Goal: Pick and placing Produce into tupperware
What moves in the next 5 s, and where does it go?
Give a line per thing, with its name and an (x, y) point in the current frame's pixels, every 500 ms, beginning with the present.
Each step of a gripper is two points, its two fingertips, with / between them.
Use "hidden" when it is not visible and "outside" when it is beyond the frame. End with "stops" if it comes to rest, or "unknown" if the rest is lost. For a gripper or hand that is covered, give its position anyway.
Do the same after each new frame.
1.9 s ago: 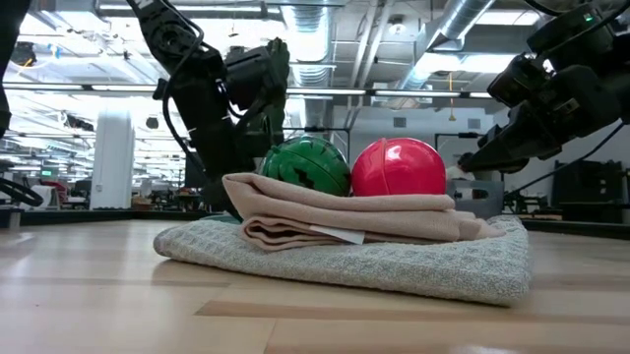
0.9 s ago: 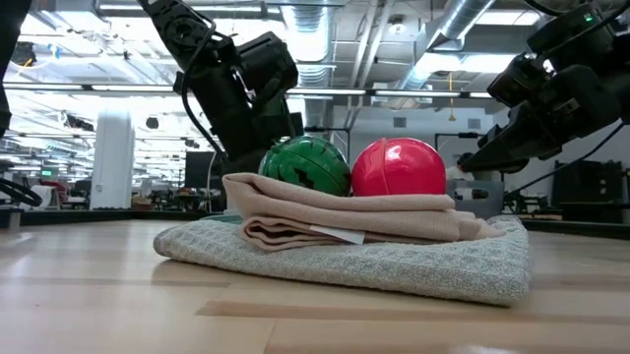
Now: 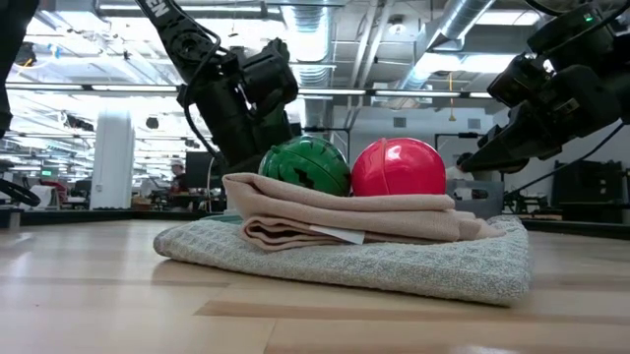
robot's left gripper: (283, 219)/(281, 225) (279, 221)/(279, 225) (285, 218)/(285, 220) (324, 185)/(325, 186) (381, 140)/(383, 139) (416, 150)/(418, 150) (420, 154)/(426, 153) (429, 132)/(436, 123) (398, 32)/(408, 21) (296, 53)/(299, 43) (274, 73)/(276, 65)
robot's right gripper: (472, 161)/(463, 168) (472, 161)/(463, 168) (472, 161)/(463, 168) (472, 161)/(463, 168) (472, 162)/(463, 169) (472, 161)/(463, 168) (472, 161)/(463, 168) (472, 161)/(463, 168) (472, 162)/(463, 168) (543, 181)/(515, 184) (463, 82)/(447, 85)

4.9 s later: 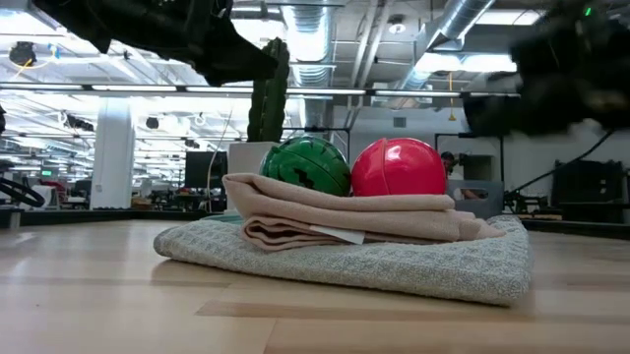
robot's left gripper: (274, 73)/(276, 66) (270, 86)/(273, 78) (251, 94)/(255, 85) (247, 99)/(253, 90) (236, 104)/(241, 94) (226, 115)/(229, 107) stops
robot's right gripper: (488, 134)/(468, 135) (456, 11)/(443, 21) (376, 55)/(374, 66) (343, 118)/(346, 123) (320, 173)/(324, 175) (318, 200)/(321, 198) (312, 212)/(315, 211) (312, 212)/(315, 211) (304, 208)/(312, 208) (290, 201)/(304, 204) (282, 196)/(303, 201)

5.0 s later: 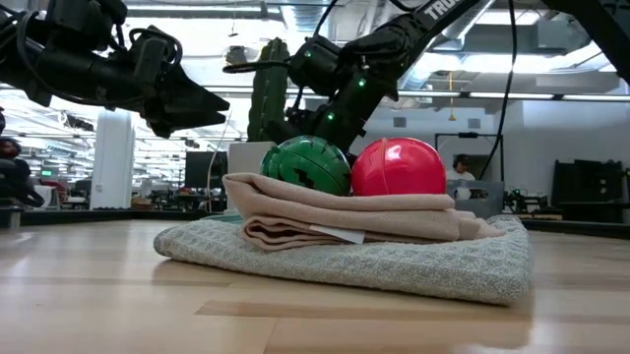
robot's right gripper: (282, 196)/(303, 201) (287, 207)/(313, 208) (275, 223)/(302, 226) (275, 224)/(302, 226) (280, 212)/(308, 209) (274, 220)/(305, 219) (282, 227)/(297, 227) (286, 225)/(293, 225) (322, 149)/(328, 149) (405, 126)/(411, 125) (432, 160)/(438, 158)

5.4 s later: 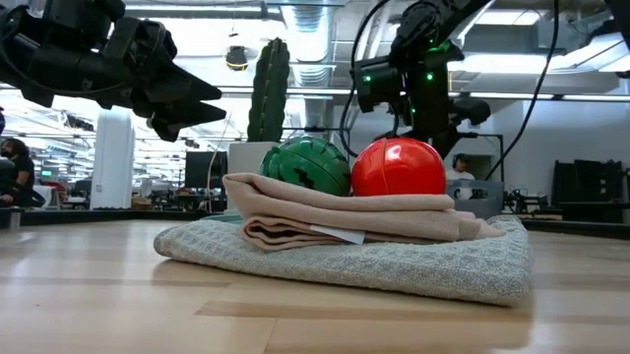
robot's left gripper: (226, 114)/(222, 98) (225, 112)/(221, 96) (223, 120)/(219, 104) (219, 118)/(212, 100) (217, 116)/(211, 99) (217, 117)/(210, 100) (215, 117)/(207, 99) (214, 118)/(206, 101) (215, 117)/(207, 100) (215, 116)/(207, 98) (209, 109)/(199, 87)
robot's right gripper: (428, 169)/(437, 165) (406, 166)/(430, 156) (323, 149)/(342, 150) (328, 166)/(345, 171) (328, 209)/(344, 211) (330, 217)/(345, 216) (319, 230)/(333, 228) (321, 229)/(325, 228) (324, 214)/(328, 214) (364, 148)/(367, 148) (410, 140)/(415, 139)

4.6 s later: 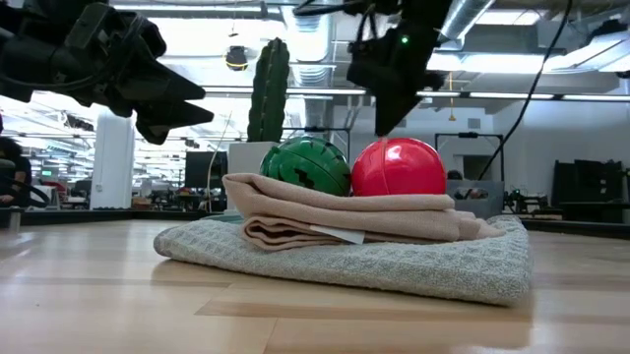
robot's left gripper: (214, 115)/(206, 97) (209, 106)/(198, 84) (209, 106)/(199, 84) (209, 106)/(200, 85) (210, 104)/(201, 83) stops
robot's right gripper: (378, 137)/(382, 136) (416, 149)/(421, 148) (429, 169)/(447, 163) (403, 156)/(427, 151) (364, 92)/(393, 112) outside/(337, 35) (266, 48)/(303, 104) (312, 98)/(351, 139) (389, 120)/(423, 153) (390, 156)/(425, 185) (379, 198)/(416, 219)

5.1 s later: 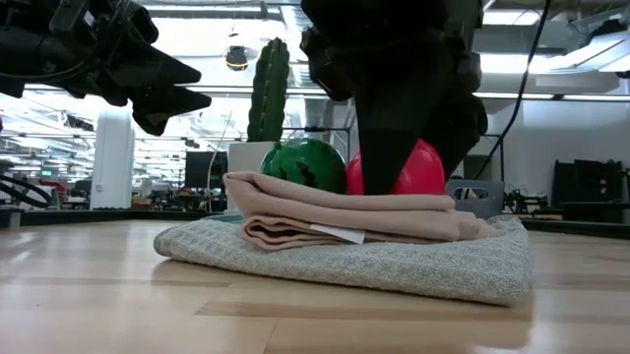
red toy fruit: (396, 182) (399, 183) (402, 184) (400, 184) (411, 174) (415, 146) (414, 124) (422, 126) (435, 143) (437, 157) (441, 186)
green toy watermelon: (303, 181) (305, 182) (308, 182) (308, 181) (317, 182) stops
robot's right gripper: (377, 197)/(414, 218) (377, 198)/(409, 216) (392, 202)/(420, 219) (381, 193)/(410, 218) (402, 193)/(427, 211) (407, 146)/(429, 164) (401, 120)/(423, 129) (409, 138)/(435, 141) (417, 149)/(445, 150) (424, 167)/(451, 167) (418, 167)/(452, 166)

